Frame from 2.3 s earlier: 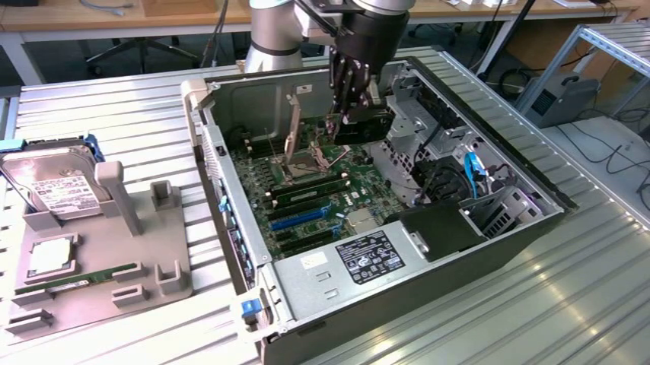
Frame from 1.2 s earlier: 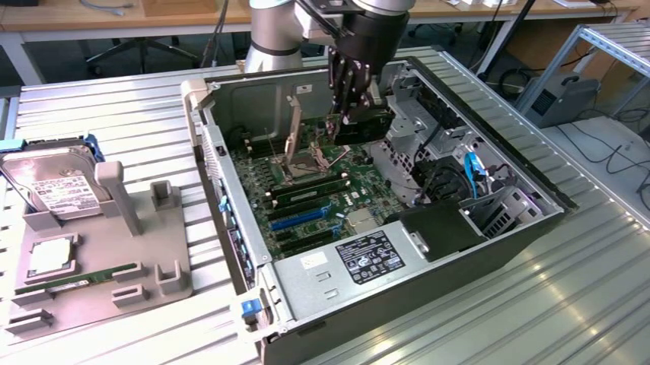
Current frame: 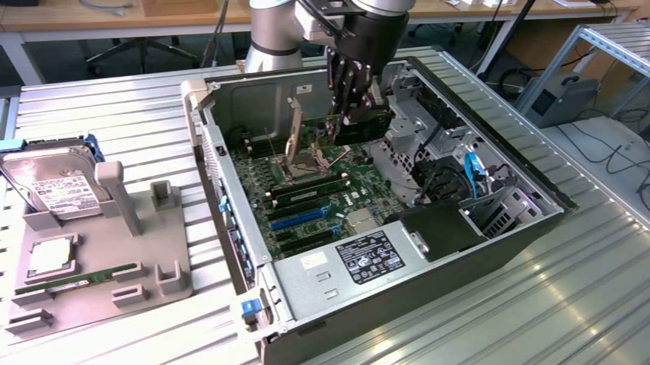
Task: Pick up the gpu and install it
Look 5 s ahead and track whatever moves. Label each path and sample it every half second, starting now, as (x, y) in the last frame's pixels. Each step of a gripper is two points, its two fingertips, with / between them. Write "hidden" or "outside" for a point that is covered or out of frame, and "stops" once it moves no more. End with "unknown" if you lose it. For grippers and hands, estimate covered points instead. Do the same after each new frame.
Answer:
graphics card with metal bracket: (342, 129) (342, 132) (342, 136) (341, 140) (341, 142) (341, 143) (340, 144) (340, 147) stops
gripper: (337, 124)/(342, 132) (337, 124)/(342, 132) (338, 130)/(343, 138) (337, 133)/(342, 141) (337, 135)/(342, 144) (337, 136)/(342, 144) (337, 137)/(342, 145) (336, 140)/(341, 148) stops

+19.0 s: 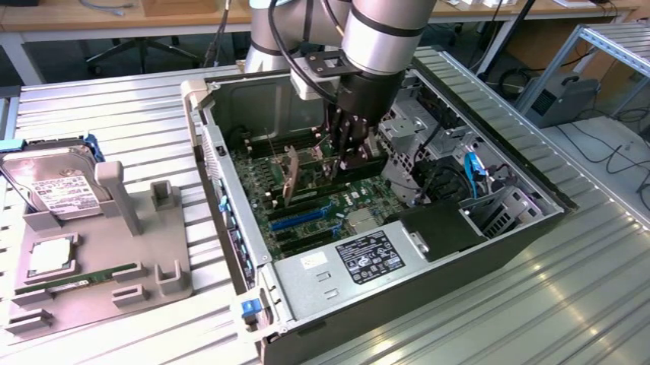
graphics card with metal bracket: (336, 172) (334, 173) (333, 174) (331, 175) (329, 175) (328, 177) (327, 179) (325, 181) (324, 184) (322, 186) (320, 189)
gripper: (334, 164)/(339, 173) (331, 165)/(336, 174) (329, 166)/(334, 175) (327, 167)/(332, 176) (326, 168)/(331, 177) (325, 169)/(330, 178) (324, 169)/(329, 178) (323, 171)/(328, 180) (320, 175)/(325, 184) (317, 180)/(322, 189) (316, 183)/(320, 192)

